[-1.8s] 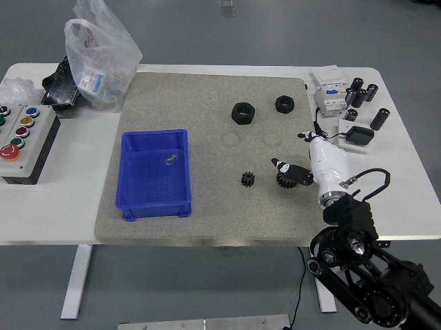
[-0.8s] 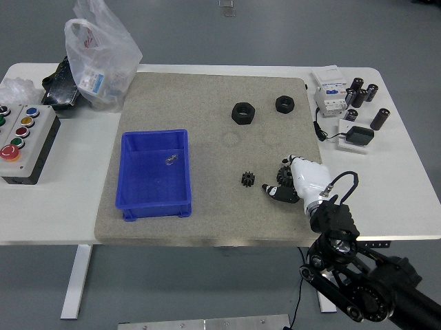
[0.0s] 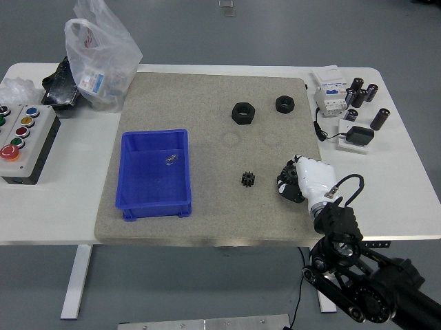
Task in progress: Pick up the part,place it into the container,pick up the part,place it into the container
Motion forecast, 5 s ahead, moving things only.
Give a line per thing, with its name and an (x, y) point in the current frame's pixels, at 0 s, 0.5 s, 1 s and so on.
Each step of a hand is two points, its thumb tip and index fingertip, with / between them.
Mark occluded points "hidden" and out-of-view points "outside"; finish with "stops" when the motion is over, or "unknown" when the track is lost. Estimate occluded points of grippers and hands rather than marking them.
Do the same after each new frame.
large black gear: (290, 175) (230, 150) (174, 169) (176, 186) (179, 189) stops
white and black robot hand: (279, 179)/(288, 164) (219, 156)/(226, 138) (165, 177)/(167, 156) (154, 180)/(149, 154) (188, 174)/(185, 146) (230, 168)/(232, 139) (238, 186)/(243, 160) (242, 188)/(246, 170) (240, 177)/(242, 165) (223, 163)/(222, 147) (218, 166)/(217, 138)

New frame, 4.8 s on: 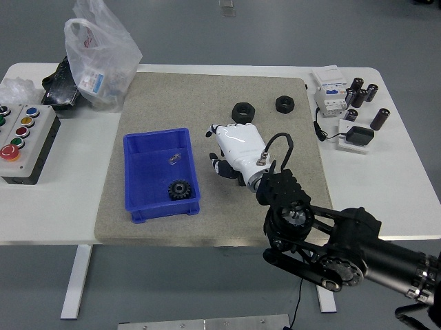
small black gear: (244, 179) (244, 179) (244, 179) (246, 177) (212, 153) (157, 160) (143, 176) (153, 165) stops
white and black robot hand: (212, 155)/(207, 135) (227, 181)/(232, 144) (238, 194)/(243, 168) (247, 185)/(245, 171) (214, 163)/(209, 146) (161, 169)/(155, 151) (167, 175)/(159, 141) (210, 133)/(216, 98) (281, 115)/(297, 93) (329, 124)/(343, 111) (395, 105)/(411, 92)

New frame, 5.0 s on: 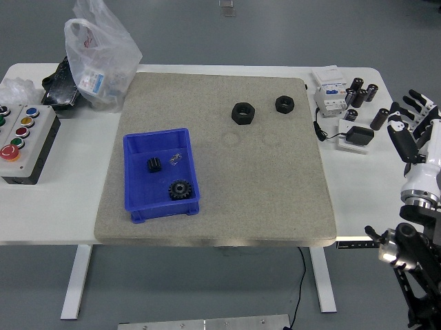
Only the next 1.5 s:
white and black robot hand: (395, 105)/(411, 92) (439, 105)/(440, 92) (440, 120)/(440, 103) (440, 117)/(440, 102)

